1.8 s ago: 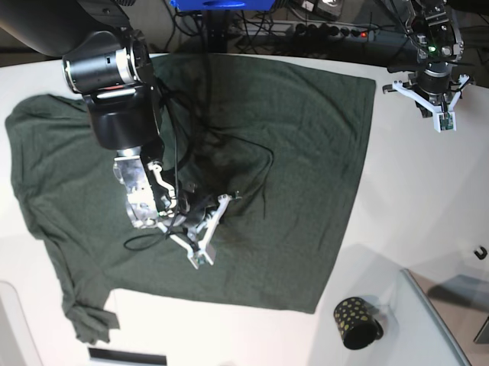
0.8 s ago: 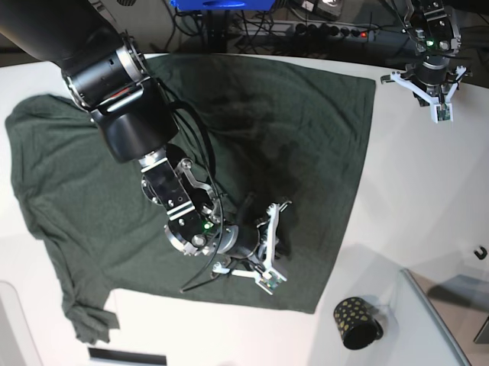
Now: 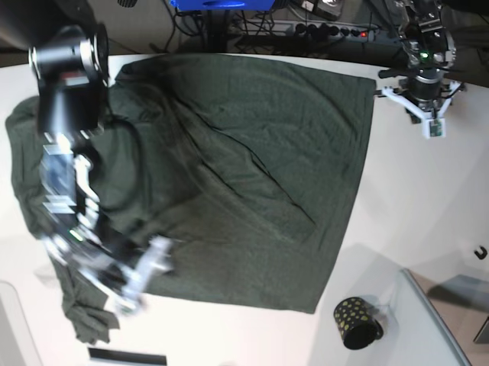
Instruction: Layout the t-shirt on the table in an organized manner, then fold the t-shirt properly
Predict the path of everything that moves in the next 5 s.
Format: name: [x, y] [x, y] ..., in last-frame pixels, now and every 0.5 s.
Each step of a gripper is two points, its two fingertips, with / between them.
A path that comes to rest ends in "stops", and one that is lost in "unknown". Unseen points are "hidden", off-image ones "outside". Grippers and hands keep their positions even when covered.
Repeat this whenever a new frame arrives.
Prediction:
robot's left gripper: [409, 121]/[409, 121] [379, 132]/[378, 132] [361, 124]/[360, 124] [367, 123]/[367, 123] [367, 121]/[367, 121] [369, 121]/[368, 121] [374, 136]/[374, 136] [375, 129]/[374, 129] [374, 127]/[374, 127] [413, 125]/[412, 125] [412, 123]/[412, 123]
robot's right gripper: [168, 269]/[144, 277] [40, 141]/[39, 141] [19, 117]/[19, 117] [23, 119]/[23, 119] [28, 108]/[27, 108] [11, 108]/[10, 108] [28, 181]/[28, 181] [35, 192]/[34, 192] [30, 215]/[30, 215] [26, 123]/[6, 109] [44, 98]/[31, 87]

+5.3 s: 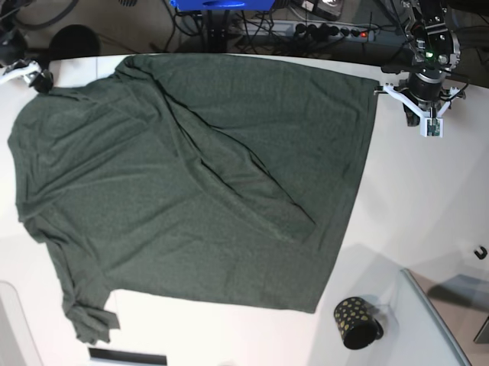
robot's left gripper: [412, 123]/[412, 123] [412, 123]/[412, 123] [412, 123]/[412, 123] [415, 112]/[414, 112] [416, 110]/[416, 110] [414, 104]/[409, 104] [407, 83]/[382, 87] [384, 84]/[359, 89] [364, 90]/[363, 90] [365, 99]/[364, 99] [376, 124]/[375, 124]
robot's right gripper: [48, 96]/[33, 85] [47, 103]/[39, 95] [48, 104]/[40, 96] [46, 87]/[45, 87] [51, 102]/[38, 91] [50, 96]/[50, 95] [51, 95]/[50, 95] [50, 94]/[50, 94] [50, 92]/[50, 92] [40, 85]/[39, 84] [29, 114]/[28, 114]

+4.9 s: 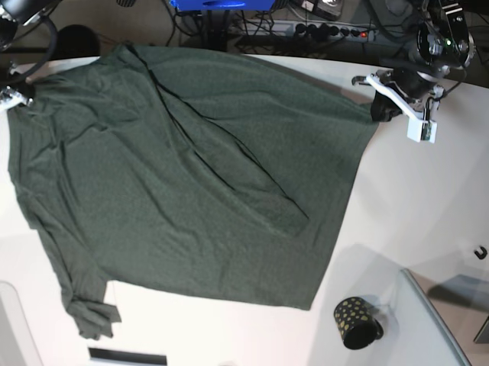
dark green t-shirt: [183, 176] [176, 190] [176, 192] [176, 194] [176, 195] [176, 196] [176, 200] [176, 206] stops
robot's left gripper: [376, 117]/[375, 117] [368, 165]/[367, 165] [354, 160]/[353, 160] [355, 158]/[354, 158] [355, 158]/[355, 158] [356, 158]/[356, 158] [361, 162]/[360, 162] [360, 158]/[360, 158] [362, 155]/[361, 155] [361, 156]/[361, 156] [361, 176]/[360, 176]
robot's right gripper: [30, 106]/[30, 106] [44, 150]/[44, 150] [41, 160]/[31, 150] [96, 103]/[75, 95] [116, 100]/[95, 93] [112, 87]/[111, 86] [103, 145]/[101, 145] [108, 189]/[96, 185] [42, 124]/[33, 106] [36, 142]/[31, 119] [32, 144]/[28, 121]

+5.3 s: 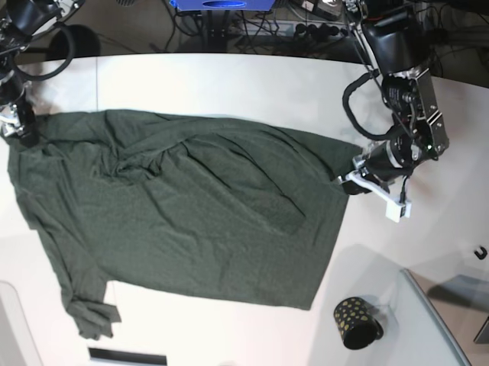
dark green t-shirt: [175, 207] [175, 207] [175, 207] [175, 207] [175, 207] [175, 207] [175, 207] [177, 204] [187, 204] [191, 192] [193, 178]
robot's left gripper: [348, 189]/[347, 189] [346, 190]/[326, 197] [402, 135]/[375, 147] [410, 115]/[382, 126] [378, 133]/[350, 143] [362, 152]/[345, 161] [356, 162]/[341, 171] [351, 159]/[350, 160] [375, 176]/[374, 176] [390, 140]/[389, 141] [387, 116]/[386, 117]
robot's right gripper: [33, 144]/[28, 122] [33, 143]/[29, 120] [27, 138]/[25, 115] [27, 144]/[27, 126] [30, 130]/[30, 129] [30, 130]/[30, 129] [32, 129]/[32, 128] [29, 129]/[29, 128] [6, 155]/[5, 154] [4, 138]/[4, 137] [18, 109]/[18, 108]

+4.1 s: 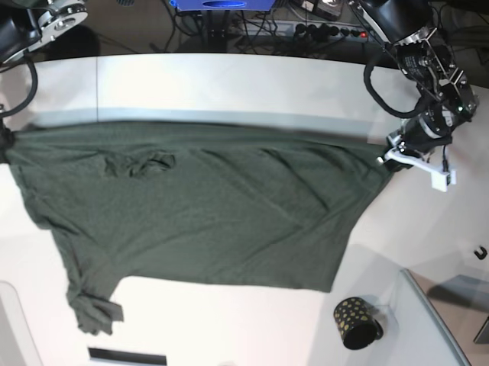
dark green t-shirt: [189, 204] [191, 190] [193, 175] [202, 160] [206, 157] stops
robot's left gripper: [389, 167]/[388, 168] [388, 130]/[387, 130] [387, 113]/[386, 113] [391, 96]/[390, 96] [411, 92]/[387, 102] [429, 103]/[405, 114] [412, 116]/[412, 116] [415, 114]/[415, 114] [417, 115]/[417, 115] [418, 129]/[418, 129] [397, 131]/[397, 131]
robot's right gripper: [6, 151]/[5, 150] [7, 125]/[7, 124] [16, 108]/[16, 107] [23, 107]/[22, 99] [17, 110]/[14, 92] [3, 121]/outside [32, 125]/[30, 124] [34, 106]/[33, 105] [25, 93]/[24, 92] [31, 105]/[30, 104] [20, 109]/[19, 109]

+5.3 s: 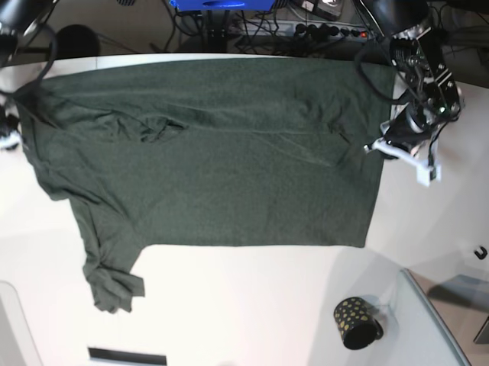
dark green t-shirt: [206, 157] [201, 163] [199, 168] [199, 169] [199, 170] [199, 170] [198, 169] stops
robot's left gripper: [384, 156]/[383, 157] [348, 182]/[348, 182] [344, 198]/[344, 198] [354, 214]/[354, 214] [348, 134]/[348, 134] [360, 114]/[360, 114] [370, 110]/[370, 110] [390, 134]/[390, 134] [402, 117]/[402, 117] [420, 112]/[420, 112] [420, 112]/[420, 112]
robot's right gripper: [18, 152]/[17, 152] [54, 182]/[53, 182] [38, 189]/[37, 188] [41, 199]/[40, 199] [46, 136]/[45, 135] [52, 113]/[51, 112] [52, 106]/[51, 106] [41, 156]/[40, 156] [55, 243]/[52, 242] [87, 234]/[67, 232] [82, 224]/[78, 223]

